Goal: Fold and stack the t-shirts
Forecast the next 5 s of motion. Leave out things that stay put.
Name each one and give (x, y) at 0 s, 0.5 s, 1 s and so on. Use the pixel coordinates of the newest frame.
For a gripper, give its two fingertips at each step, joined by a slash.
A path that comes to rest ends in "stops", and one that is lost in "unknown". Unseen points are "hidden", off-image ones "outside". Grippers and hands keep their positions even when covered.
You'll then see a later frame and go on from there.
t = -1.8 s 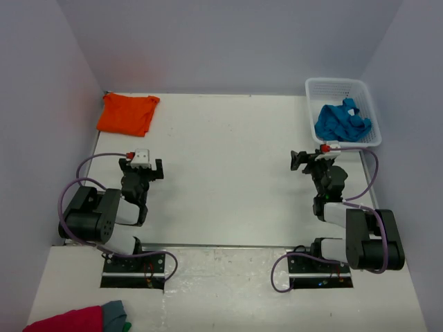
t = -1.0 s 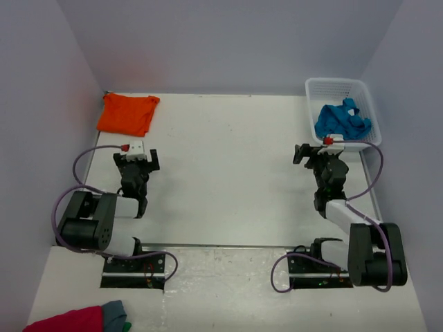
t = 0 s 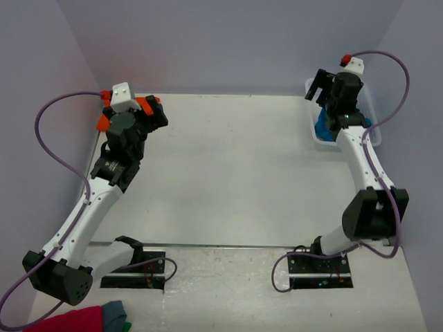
blue t-shirt: (342, 122) (342, 122) (342, 122) (342, 122) (329, 101) (309, 70) (300, 95) (256, 163) (219, 163) (205, 173) (252, 175)
robot's left gripper: (133, 111)/(160, 104) (141, 128)/(167, 122) (143, 131)/(169, 125) (142, 130)/(168, 124) (142, 131)/(168, 125) (148, 138)/(175, 133) (145, 140)/(171, 136) (142, 140)/(169, 135) (144, 141)/(171, 137) (131, 141)/(159, 134) (144, 138)/(171, 133)
robot's right gripper: (313, 88)/(337, 95) (322, 93)/(343, 96) (334, 97)/(354, 99) (325, 110)/(342, 112) (333, 109)/(333, 109) (327, 24)/(327, 24) (352, 6)/(352, 6) (245, 112)/(245, 112) (222, 79)/(222, 79) (229, 103)/(229, 103) (242, 97)/(242, 97)

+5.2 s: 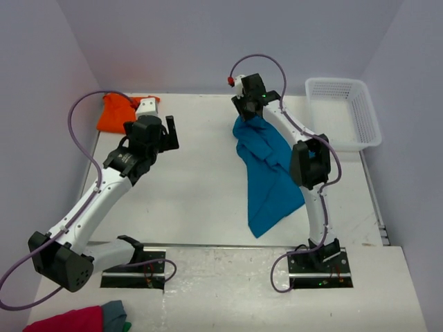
blue t-shirt: (273, 164) (274, 163) (274, 163) (274, 163) (274, 163) (274, 163) (268, 164) (250, 166) (236, 167) stops
robot's left gripper: (146, 139)/(172, 135) (192, 157)/(213, 163) (211, 176)/(234, 183) (237, 200)/(258, 212) (245, 213)/(263, 223) (251, 220)/(261, 226) (231, 217)/(231, 217) (178, 182)/(178, 182) (159, 176)/(176, 174) (154, 167)/(173, 164) (153, 166)/(172, 163)
robot's right gripper: (242, 116)/(248, 113) (262, 99)/(285, 92) (285, 112)/(310, 108) (289, 116)/(315, 113) (289, 121)/(314, 118) (288, 125)/(313, 122) (284, 126)/(308, 123) (268, 140)/(289, 136) (264, 164)/(282, 163) (263, 187)/(278, 193) (266, 196)/(277, 203)

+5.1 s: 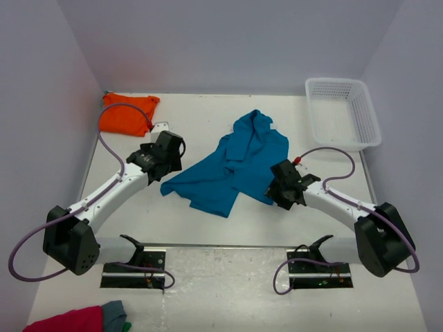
robot's left gripper: (153, 166)/(173, 163) (152, 165)/(172, 162) (152, 167)/(171, 165) (153, 169)/(172, 167) (154, 171)/(173, 169) (154, 171)/(173, 169) (154, 172)/(173, 170) (158, 176)/(179, 174) (151, 191)/(168, 184) (157, 198)/(170, 191) (159, 194)/(171, 187)
robot's right gripper: (266, 196)/(277, 203) (263, 195)/(269, 200) (257, 196)/(263, 200) (262, 198)/(268, 202) (265, 200)/(272, 207) (265, 199)/(270, 205) (267, 202)/(267, 202) (269, 190)/(269, 190) (272, 183)/(272, 183) (274, 185)/(274, 185) (275, 185)/(275, 185)

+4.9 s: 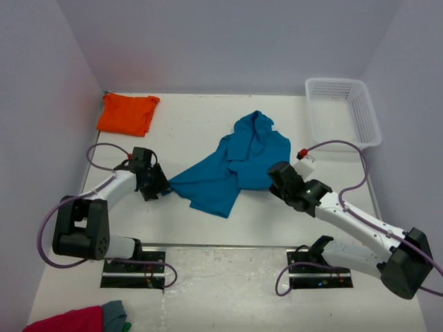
blue t-shirt: (236, 165) (237, 165) (236, 165) (211, 160) (233, 126) (243, 138) (241, 164) (229, 174) (222, 165) stops
robot's left gripper: (158, 197)/(170, 190) (163, 188)/(167, 186) (162, 189)/(162, 189) (139, 149)/(139, 149) (124, 109)/(124, 109) (109, 87)/(109, 87) (88, 85)/(88, 85) (144, 78)/(144, 78) (159, 121)/(159, 121) (155, 119)/(155, 119) (142, 116)/(142, 116)
robot's right gripper: (274, 185)/(274, 185) (276, 185)/(276, 185) (277, 185)/(277, 185) (295, 114)/(295, 114) (337, 53)/(337, 53) (363, 80)/(363, 80) (409, 90)/(409, 90) (301, 48)/(301, 48) (269, 102)/(269, 102) (273, 101)/(273, 101) (278, 102)/(278, 102)

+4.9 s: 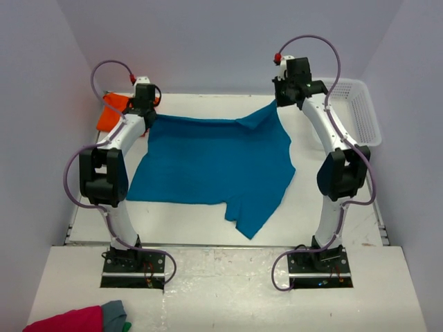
blue t-shirt: (219, 165) (219, 165) (232, 162) (241, 164) (237, 191) (240, 187) (237, 185) (235, 189) (234, 193) stops
robot's left gripper: (142, 116)/(142, 116) (144, 110)/(144, 110) (144, 87)/(144, 87) (70, 116)/(70, 116) (163, 101)/(163, 101) (167, 153)/(167, 153) (157, 151)/(157, 151) (152, 151)/(152, 151) (152, 156)/(152, 156) (156, 170)/(156, 170) (150, 181)/(160, 178)
robot's right gripper: (278, 102)/(278, 102) (284, 110)/(284, 110) (322, 82)/(322, 82) (398, 93)/(398, 93) (321, 67)/(321, 67) (280, 109)/(280, 109) (280, 108)/(280, 108) (290, 121)/(290, 121) (291, 147)/(291, 147) (293, 156)/(293, 156) (294, 158)/(294, 158)

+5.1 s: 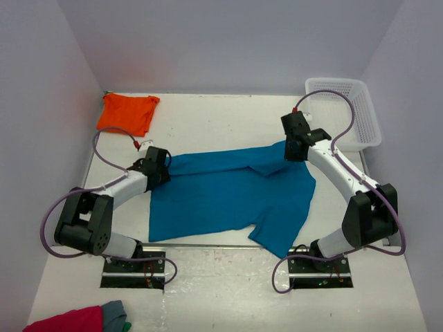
robot's left gripper: (148, 182)/(163, 177) (145, 171)/(162, 163) (148, 165)/(165, 158) (162, 159)/(169, 156) (166, 157)/(173, 154) (168, 157)/(175, 155) (171, 161)/(175, 160) (169, 158)/(170, 157) (161, 160)/(170, 157) (158, 160)/(162, 158) (157, 175)/(162, 169)
robot's right gripper: (294, 158)/(294, 158) (296, 166)/(296, 166) (284, 161)/(304, 163) (289, 139)/(297, 140) (292, 143)/(299, 144) (293, 144)/(293, 144) (296, 140)/(296, 140) (299, 143)/(299, 143) (297, 138)/(303, 139) (283, 129)/(293, 129) (279, 132)/(289, 132)

